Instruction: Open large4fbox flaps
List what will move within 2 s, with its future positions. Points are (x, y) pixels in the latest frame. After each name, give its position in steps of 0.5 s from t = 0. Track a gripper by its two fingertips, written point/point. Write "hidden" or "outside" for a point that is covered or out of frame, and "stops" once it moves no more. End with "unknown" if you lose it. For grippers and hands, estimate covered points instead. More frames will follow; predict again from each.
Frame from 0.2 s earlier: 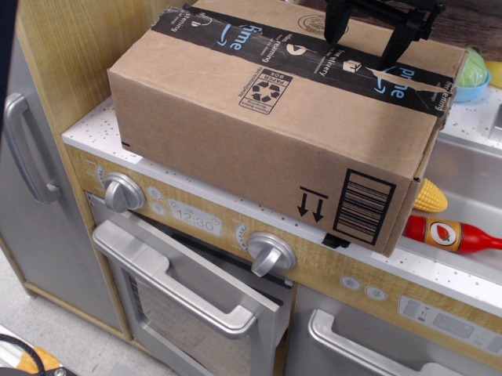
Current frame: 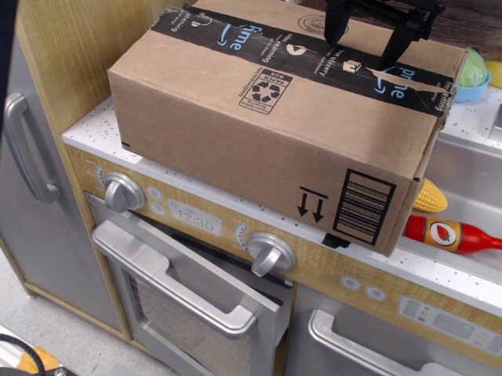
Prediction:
black robot gripper: (331, 45)/(384, 68) (333, 56)/(391, 74) (338, 63)/(397, 78) (346, 58)/(405, 75) (353, 43)/(412, 61)

